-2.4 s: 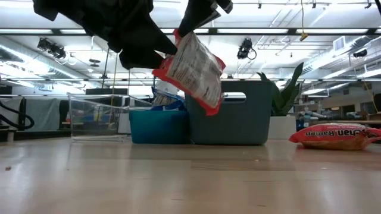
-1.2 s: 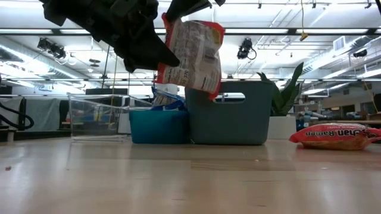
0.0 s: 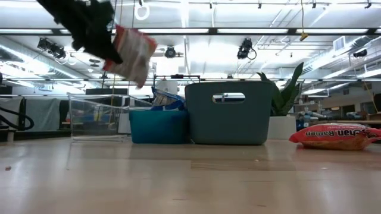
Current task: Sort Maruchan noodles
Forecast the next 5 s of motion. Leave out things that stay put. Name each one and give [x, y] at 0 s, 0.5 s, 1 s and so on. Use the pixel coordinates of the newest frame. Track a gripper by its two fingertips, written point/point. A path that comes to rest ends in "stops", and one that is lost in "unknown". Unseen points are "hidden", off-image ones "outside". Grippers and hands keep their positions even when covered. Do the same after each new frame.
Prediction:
red Maruchan ramen packet: [130, 55] [128, 77] [126, 100] [123, 122] stops
red Maruchan ramen packet: [336, 136] [336, 136] [336, 136] [336, 136] [336, 136] [335, 134] [335, 130] [326, 137] stops
robot's left gripper: [118, 62]/[122, 61] [108, 87]/[112, 89] [99, 96]/[102, 102] [105, 81]/[108, 85] [102, 81]/[104, 83] [101, 81]/[103, 82] [107, 77]/[109, 79] [156, 37]/[152, 27] [149, 86]/[142, 82] [148, 88]/[140, 85] [148, 88]/[140, 85]
robot's right gripper: outside [234, 28]/[241, 28] [237, 30]/[243, 29] [269, 55]/[271, 53] [296, 123]/[292, 119] [295, 139]/[289, 134] [296, 138]/[295, 138] [245, 71]/[245, 71] [308, 88]/[305, 88] outside outside/[379, 141]

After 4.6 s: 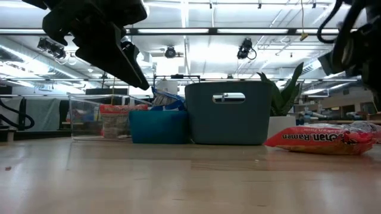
red Maruchan ramen packet: [324, 139] [322, 138] [302, 131] [257, 116] [234, 97] [216, 72] [195, 33] [179, 29] [163, 26] [145, 46] [130, 84]
robot's left gripper: [148, 88]/[140, 85] [149, 88]/[141, 85] [154, 82]/[149, 77] [181, 80]/[180, 71] [185, 90]/[180, 79] [200, 58]/[190, 33] [185, 55]/[158, 19] [182, 50]/[171, 35] [161, 50]/[151, 37] [138, 55]/[138, 55] [118, 85]/[119, 89]
robot's right gripper: outside outside/[372, 141] [333, 128]/[332, 127] [265, 91]/[265, 91] [224, 68]/[224, 68] [205, 30]/[205, 30] [187, 9]/[187, 9] outside outside outside outside

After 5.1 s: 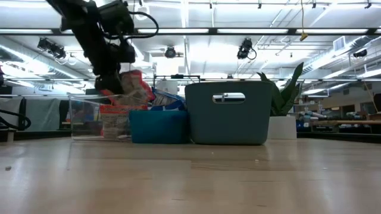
red Maruchan ramen packet: [123, 122] [118, 124] [114, 127] stops
red Maruchan ramen packet: [127, 92] [129, 104] [132, 115] stops
robot's left gripper: [122, 90]/[122, 93] [124, 85]/[126, 94] [120, 76]/[120, 77] [114, 63]/[110, 53] [111, 50]/[105, 34] [104, 30]/[97, 18] [98, 33]/[88, 23] [102, 52]/[96, 46] stops
robot's right gripper: outside outside [250, 12]/[246, 16] [272, 29]/[270, 33] [277, 36]/[276, 43] [292, 56]/[291, 62] [295, 45]/[294, 52] stops

